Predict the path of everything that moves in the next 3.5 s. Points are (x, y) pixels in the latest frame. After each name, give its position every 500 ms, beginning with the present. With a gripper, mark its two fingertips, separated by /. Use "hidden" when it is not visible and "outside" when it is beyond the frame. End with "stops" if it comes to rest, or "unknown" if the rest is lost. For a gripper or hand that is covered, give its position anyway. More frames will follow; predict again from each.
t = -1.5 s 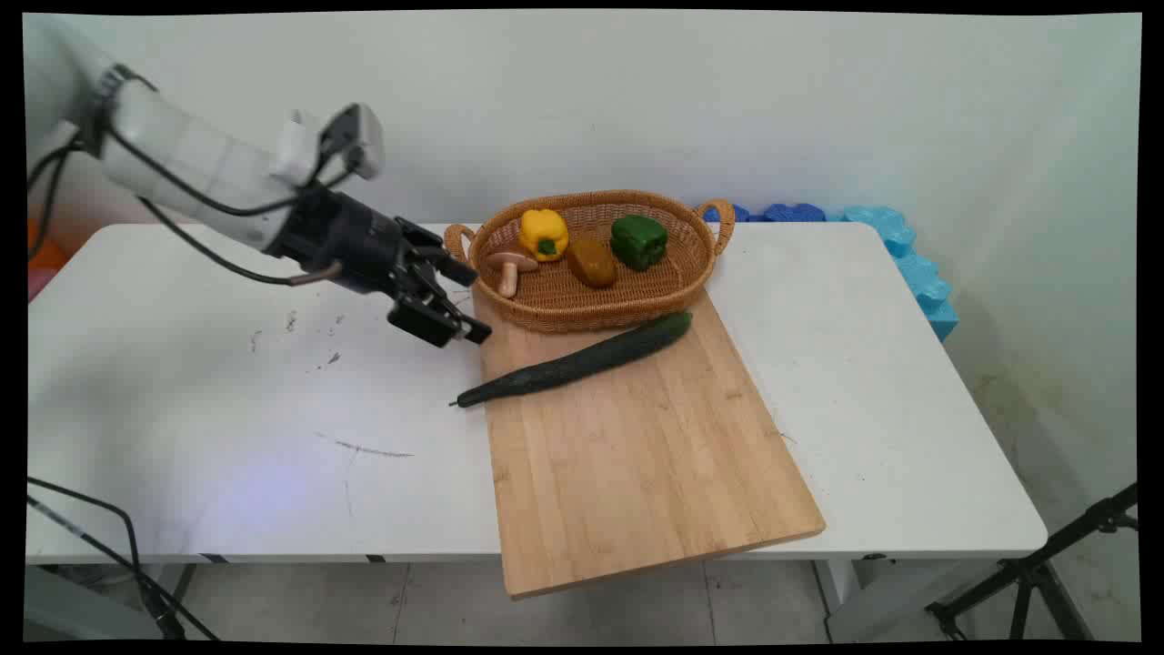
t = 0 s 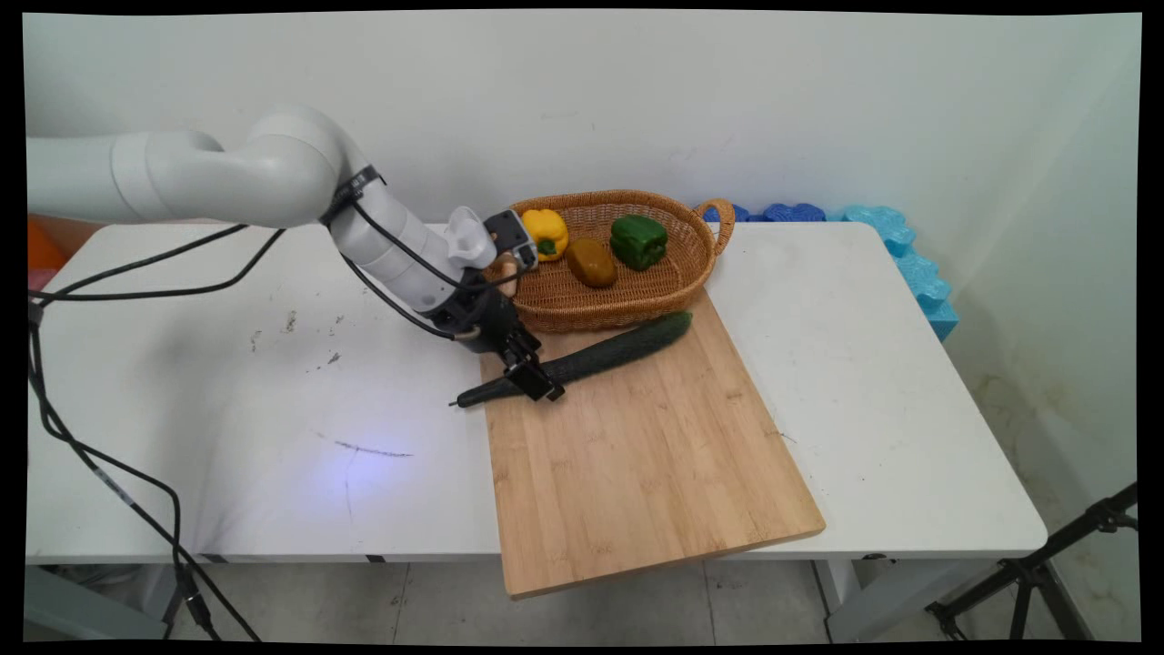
dark green cucumber: (582, 362) (587, 365) (605, 363) (609, 335) (589, 281) (572, 231) (584, 232) (595, 233)
black robot gripper: (557, 397)/(536, 351) (562, 391)/(550, 362) (577, 387)/(569, 363) (578, 359)/(571, 334) (557, 303)/(552, 279) (539, 251)/(535, 227) (547, 250)/(545, 226) (555, 249)/(555, 226)

